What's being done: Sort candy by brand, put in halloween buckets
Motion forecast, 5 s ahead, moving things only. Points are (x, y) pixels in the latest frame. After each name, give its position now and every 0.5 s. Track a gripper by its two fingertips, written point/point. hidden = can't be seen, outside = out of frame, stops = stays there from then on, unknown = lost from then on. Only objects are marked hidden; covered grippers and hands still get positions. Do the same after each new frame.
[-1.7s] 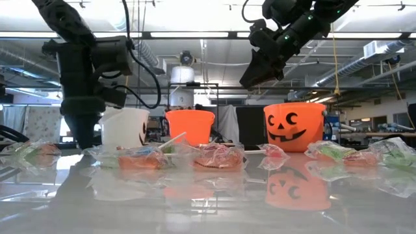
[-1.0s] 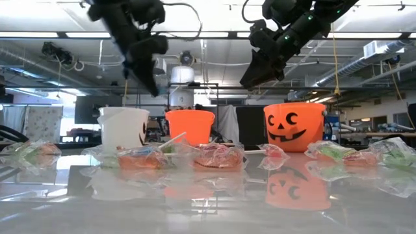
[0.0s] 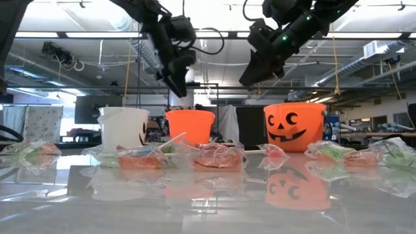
blue lollipop: hidden hidden hidden hidden hidden hidden (187, 112) (186, 89) hidden hidden hidden
robot's left gripper: (181, 97)/(185, 96) (172, 100)/(172, 98) (150, 126)/(147, 125) (160, 116)/(159, 115) (163, 113)/(162, 112) (163, 114)/(161, 113) (158, 122)/(157, 123) (165, 122)/(166, 122) (169, 117)/(167, 114) (169, 126)/(163, 122) (176, 161)/(173, 160)
robot's right gripper: (240, 83)/(244, 86) (224, 73)/(223, 78) (203, 135)/(207, 140) (209, 142)/(217, 143) (197, 149)/(205, 151) (204, 156)/(205, 156) (194, 103)/(195, 103) (194, 93)/(195, 93) (194, 92)/(201, 96) (195, 92)/(203, 96) (225, 74)/(232, 80)

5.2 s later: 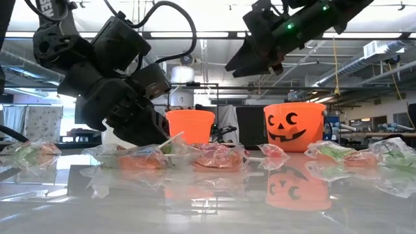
purple lollipop: hidden (200, 90) (195, 101) (188, 117) (181, 133) hidden hidden hidden hidden (189, 88) hidden
red candy in clear wrapper: hidden (176, 98) (171, 108) (164, 122) (157, 136) hidden hidden hidden hidden hidden hidden
robot's left gripper: (177, 157)/(176, 157) (195, 101)/(195, 101) (193, 89)/(193, 89) (179, 120)/(179, 120) (176, 130)/(176, 130) (175, 137)/(176, 135) (179, 125)/(180, 123) (179, 122)/(180, 120) (180, 110)/(182, 108) stops
robot's right gripper: (226, 70)/(233, 76) (229, 110)/(235, 113) (225, 113)/(231, 116) (230, 119)/(236, 120) (199, 124)/(205, 126) (196, 145)/(202, 143) (199, 150)/(200, 148) (192, 162)/(192, 161) (191, 98)/(191, 98) (191, 95)/(191, 96) (190, 95)/(196, 97)

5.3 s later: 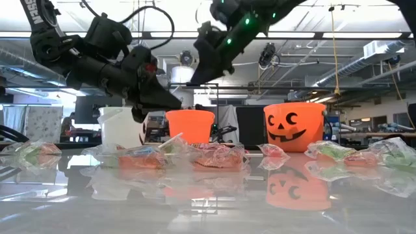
red lollipop: (203, 148) (203, 148) (202, 148) (201, 149) (196, 143) (188, 106) (186, 94) hidden hidden hidden hidden
magenta lollipop: (230, 153) (230, 153) (231, 153) (237, 154) (241, 155) stops
robot's left gripper: (181, 108)/(182, 104) (167, 98)/(167, 96) (158, 101)/(158, 99) (159, 100)/(159, 98) (157, 102)/(158, 101) (155, 102)/(155, 101) (157, 102)/(157, 101) (156, 102)/(157, 101) (157, 100)/(157, 98) (166, 92)/(166, 86) (197, 86)/(198, 80)
robot's right gripper: (191, 81)/(197, 83) (208, 72)/(214, 76) (218, 96)/(215, 102) (215, 146)/(210, 149) (213, 161)/(212, 161) (191, 102)/(192, 102) (188, 93)/(189, 94) (189, 94)/(194, 96) (189, 88)/(193, 90) (218, 80)/(223, 84) (264, 99)/(267, 103)

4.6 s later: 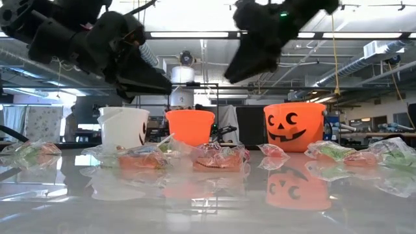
blue lollipop with white stick: (147, 150) (147, 150) (147, 150) (150, 151) (152, 151) (158, 151) (163, 151) stops
robot's left gripper: (172, 92)/(172, 86) (201, 87)/(203, 79) (219, 108)/(224, 102) (234, 115)/(240, 108) (230, 119)/(235, 114) (207, 99)/(211, 93) (189, 89)/(191, 80) (188, 79)/(190, 69) (188, 78)/(190, 68) (195, 72)/(197, 62) (192, 82)/(195, 71)
robot's right gripper: (226, 79)/(231, 84) (270, 100)/(273, 104) (291, 101)/(292, 108) (301, 97)/(300, 106) (282, 116)/(281, 124) (258, 153)/(261, 155) (257, 153)/(261, 154) (257, 141)/(261, 144) (257, 136)/(260, 140) (246, 111)/(250, 118) (256, 161)/(260, 164)

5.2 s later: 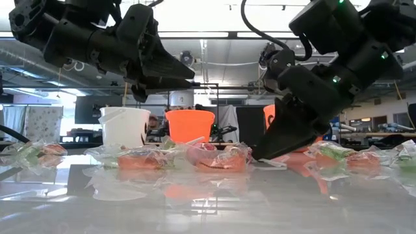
magenta lollipop: (247, 155) (243, 153) (231, 142) (200, 103) (191, 85) (193, 84) hidden hidden hidden hidden hidden
robot's left gripper: (191, 85)/(194, 75) (191, 87)/(194, 77) (190, 86)/(193, 76) (168, 52)/(169, 43) (160, 70)/(161, 63) (161, 67)/(163, 60) (161, 81)/(163, 77) (162, 87)/(164, 83) (161, 95)/(163, 92) (166, 94)/(169, 91) (171, 86)/(173, 82)
robot's right gripper: (257, 163)/(261, 165) (262, 172)/(263, 172) (243, 146)/(243, 147) (202, 102)/(202, 102) (201, 82)/(201, 82) (193, 94)/(193, 94) (189, 103)/(193, 106) (185, 86)/(189, 90) (177, 54)/(180, 60) (189, 65)/(193, 70) (204, 62)/(207, 70)

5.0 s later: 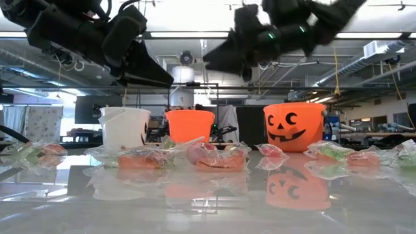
blue lollipop with white stick: (165, 151) (165, 151) (165, 151) (165, 151) (167, 145) (174, 107) (179, 81) hidden hidden hidden hidden
robot's left gripper: (171, 86)/(173, 82) (172, 84)/(173, 78) (170, 78)/(171, 71) (170, 78)/(171, 69) (171, 77)/(171, 68) (172, 74)/(173, 64) (171, 53)/(171, 41) (171, 50)/(172, 40) (168, 60)/(170, 51) (159, 81)/(161, 76) (154, 89)/(156, 86)
robot's right gripper: (203, 60)/(206, 68) (197, 97)/(201, 104) (187, 127)/(190, 132) (192, 135)/(195, 139) (198, 144)/(198, 144) (197, 93)/(197, 94) (217, 68)/(217, 68) (213, 75)/(213, 75) (215, 102)/(215, 102) (199, 99)/(199, 99) (202, 105)/(205, 106)

